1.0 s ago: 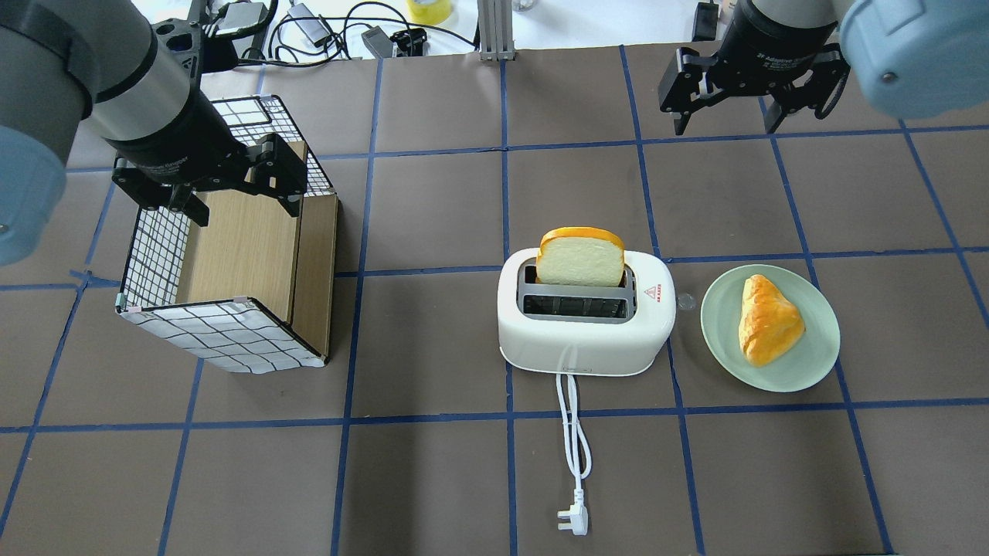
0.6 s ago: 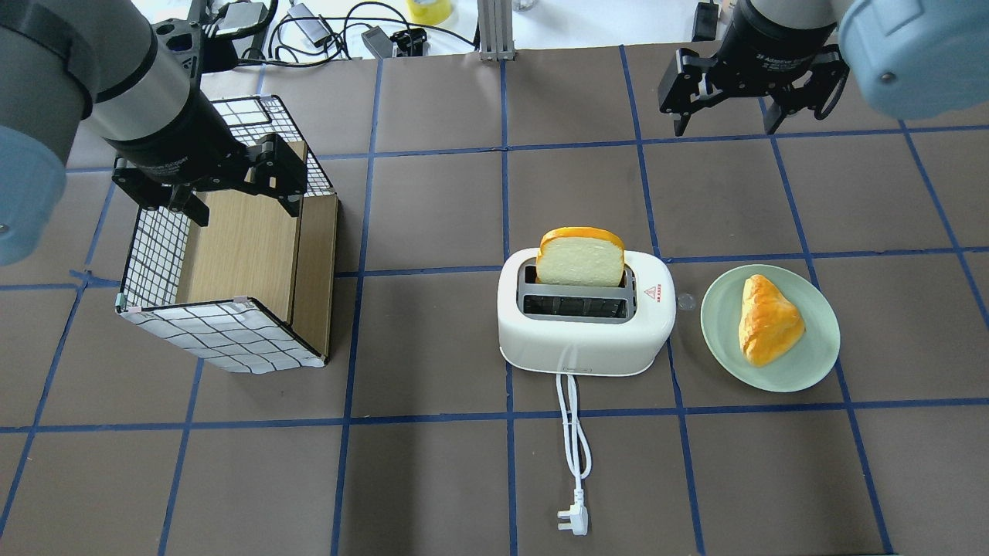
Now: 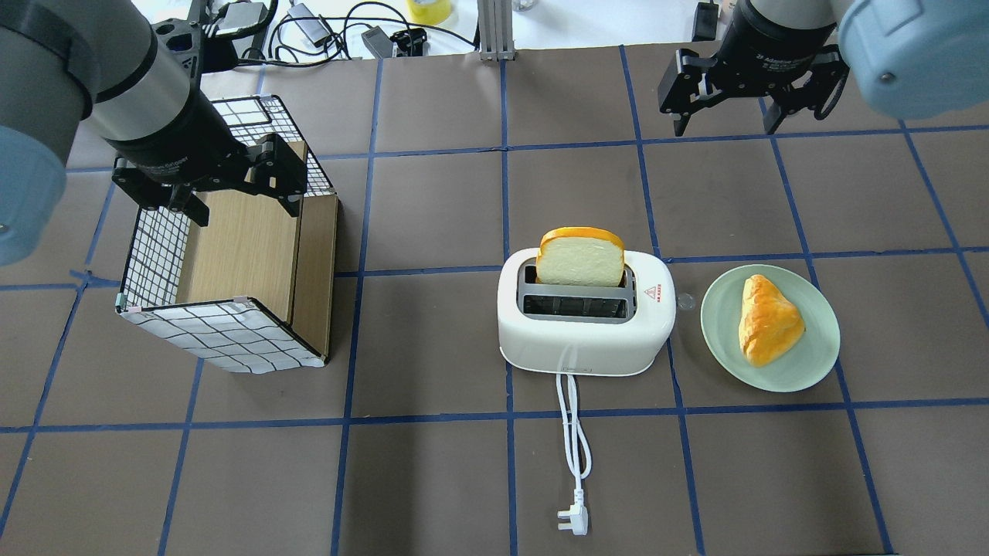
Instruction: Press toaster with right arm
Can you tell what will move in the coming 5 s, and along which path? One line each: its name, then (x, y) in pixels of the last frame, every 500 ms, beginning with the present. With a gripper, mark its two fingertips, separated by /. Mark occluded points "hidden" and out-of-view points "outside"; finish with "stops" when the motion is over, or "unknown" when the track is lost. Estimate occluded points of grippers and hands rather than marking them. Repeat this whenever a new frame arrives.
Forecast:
robot's right gripper: (681, 130)/(764, 129) (704, 159)/(751, 158) (743, 212)/(744, 212) (708, 266)/(709, 266) (702, 286)/(702, 286) (692, 300)/(692, 300) (689, 304)/(690, 304) (682, 302)/(682, 302) (677, 305)/(677, 305) (677, 306)/(677, 306) (687, 286)/(687, 286)

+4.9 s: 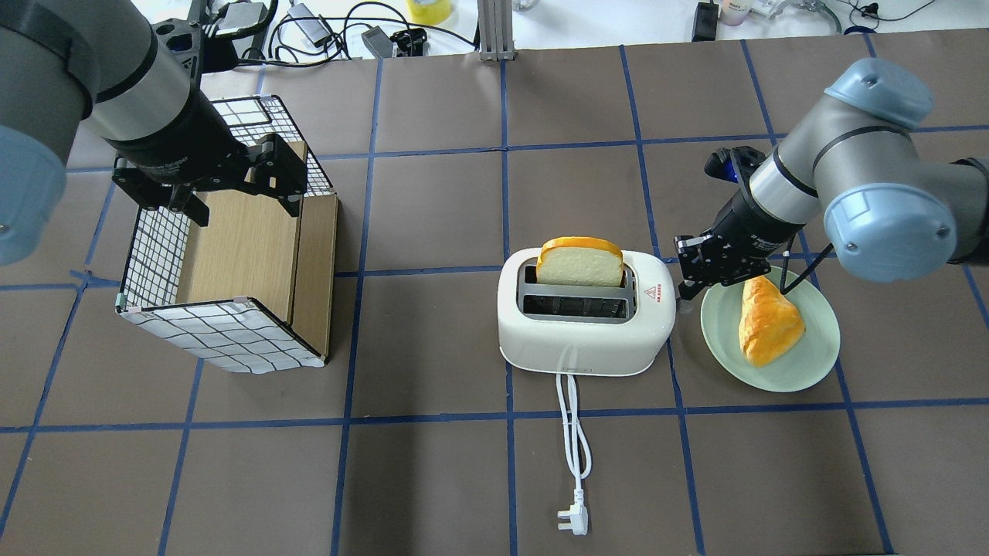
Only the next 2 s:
robot's right gripper: (684, 293)/(684, 293) (717, 245)/(717, 245) (743, 191)/(744, 191) (725, 155)/(746, 157) (697, 120)/(773, 128)

